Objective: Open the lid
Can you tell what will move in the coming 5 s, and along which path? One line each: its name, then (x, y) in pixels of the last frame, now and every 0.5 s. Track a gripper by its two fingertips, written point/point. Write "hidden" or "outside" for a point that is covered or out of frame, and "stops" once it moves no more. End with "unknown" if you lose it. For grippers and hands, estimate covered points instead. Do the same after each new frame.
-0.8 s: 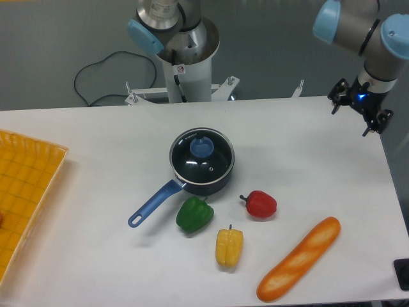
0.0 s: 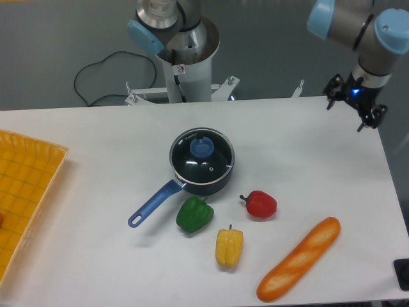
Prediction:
gripper: (361, 130)/(332, 110) (354, 94)/(324, 79) (347, 90)/(317, 75) (317, 94)/(285, 83) (284, 101)/(251, 93) (256, 100)/(223, 93) (247, 110)/(214, 105) (238, 118)/(205, 113) (224, 123)/(191, 119) (215, 131)/(183, 128) (216, 140)/(183, 138)

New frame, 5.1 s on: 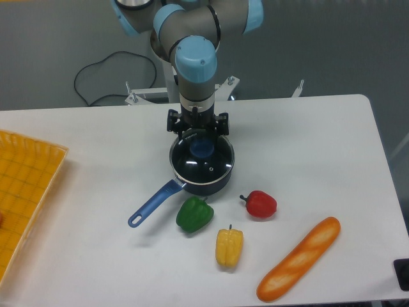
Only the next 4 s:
glass lid with blue knob: (202, 156) (202, 156) (202, 156) (202, 156) (202, 156) (203, 156) (204, 157) (211, 156) (224, 159)
gripper: (216, 140)/(183, 138) (217, 142)/(184, 140) (218, 146)/(185, 144) (220, 150)/(187, 148) (218, 150)/(189, 149) (214, 151)/(193, 150) (213, 152)/(196, 151) (218, 149)/(201, 148) (233, 152)/(215, 151)

